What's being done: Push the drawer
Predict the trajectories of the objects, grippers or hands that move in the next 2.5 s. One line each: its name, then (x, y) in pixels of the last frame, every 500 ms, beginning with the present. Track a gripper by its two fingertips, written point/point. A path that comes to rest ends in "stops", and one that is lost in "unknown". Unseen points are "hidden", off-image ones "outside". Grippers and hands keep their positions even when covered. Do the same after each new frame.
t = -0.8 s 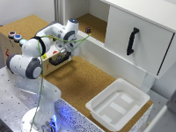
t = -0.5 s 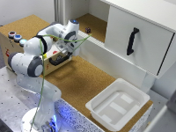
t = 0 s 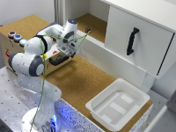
wooden drawer with black handle: (54, 59) (54, 59) (54, 59) (54, 58) (53, 57) (50, 55)
gripper: (71, 55)/(63, 50) (69, 58)/(62, 53) (68, 58)/(61, 53) (67, 58)/(62, 55) (65, 57)/(63, 55) (62, 55)/(60, 54)

